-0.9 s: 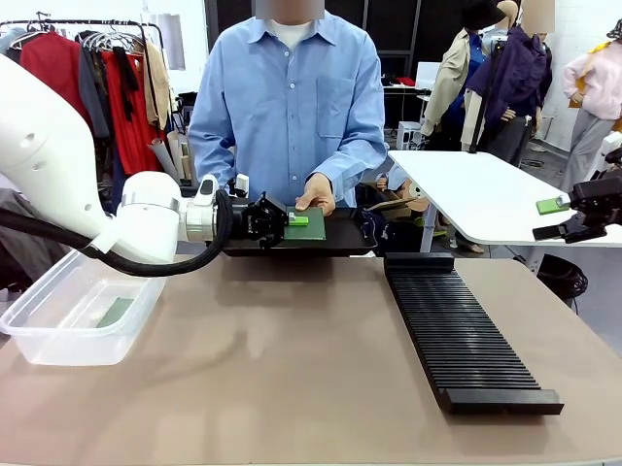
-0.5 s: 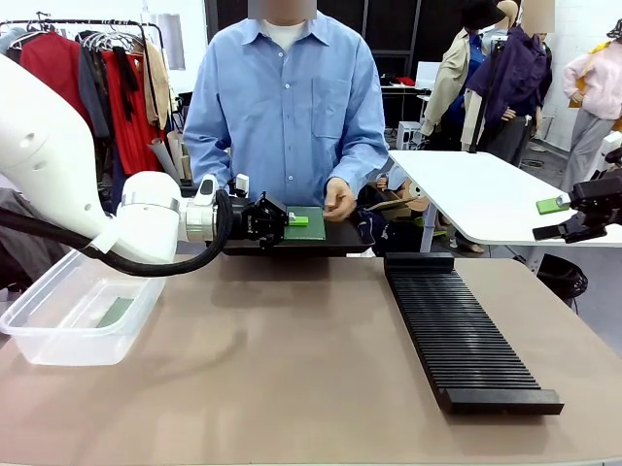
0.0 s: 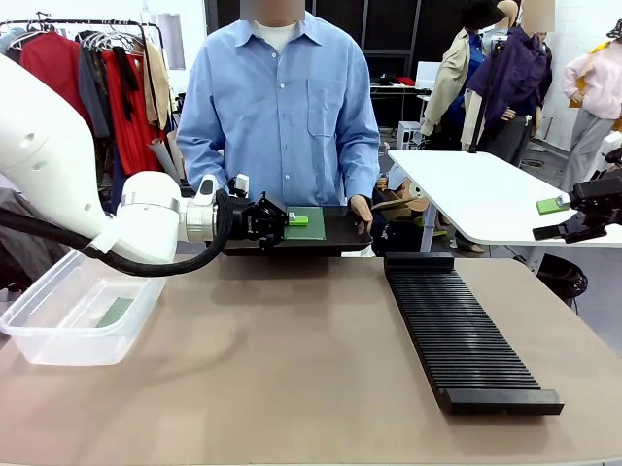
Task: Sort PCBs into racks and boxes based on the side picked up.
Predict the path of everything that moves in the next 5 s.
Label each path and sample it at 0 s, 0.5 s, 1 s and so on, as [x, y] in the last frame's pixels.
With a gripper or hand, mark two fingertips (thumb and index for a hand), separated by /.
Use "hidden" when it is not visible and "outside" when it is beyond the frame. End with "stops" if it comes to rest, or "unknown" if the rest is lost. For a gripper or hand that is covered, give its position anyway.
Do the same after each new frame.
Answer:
green circuit board: [303, 223] [303, 223] [301, 222] [268, 212] [225, 208] [181, 216] [137, 230] [115, 235] [115, 246] [118, 274] [121, 289]
hand on the right: [370, 220]/[360, 233] [369, 223]/[359, 235] [368, 220]/[357, 233] [371, 225]/[361, 236] [381, 228]/[369, 239] [386, 230]/[373, 240] stops
robot's left gripper: [306, 228]/[306, 229] [306, 228]/[306, 229] [303, 227]/[303, 228] [273, 216]/[273, 217] [230, 213]/[230, 214] [184, 214]/[184, 215] [138, 234]/[138, 235] [119, 233]/[118, 234] [117, 246]/[116, 247] [120, 273]/[119, 273] [122, 287]/[121, 288]

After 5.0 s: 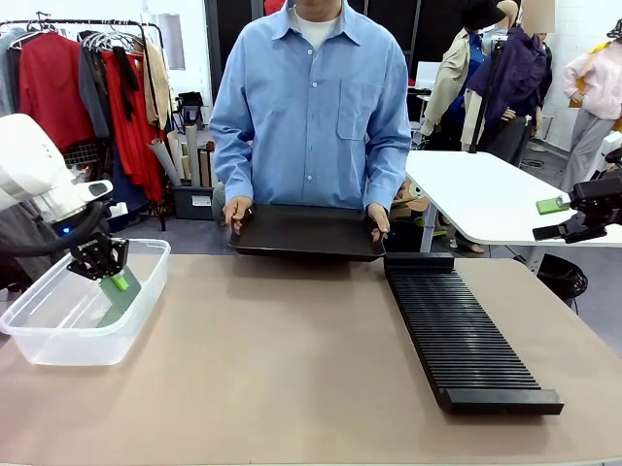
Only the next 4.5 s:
green circuit board: [121, 289] [117, 300] [114, 310] stops
robot's left gripper: [122, 287]/[121, 288] [120, 300]/[117, 301] [124, 286]/[102, 294] [122, 260]/[83, 269] [123, 254]/[83, 263] [123, 254]/[83, 264] [123, 254]/[83, 264] [126, 251]/[87, 262] [140, 217]/[110, 241] [143, 190]/[125, 222]

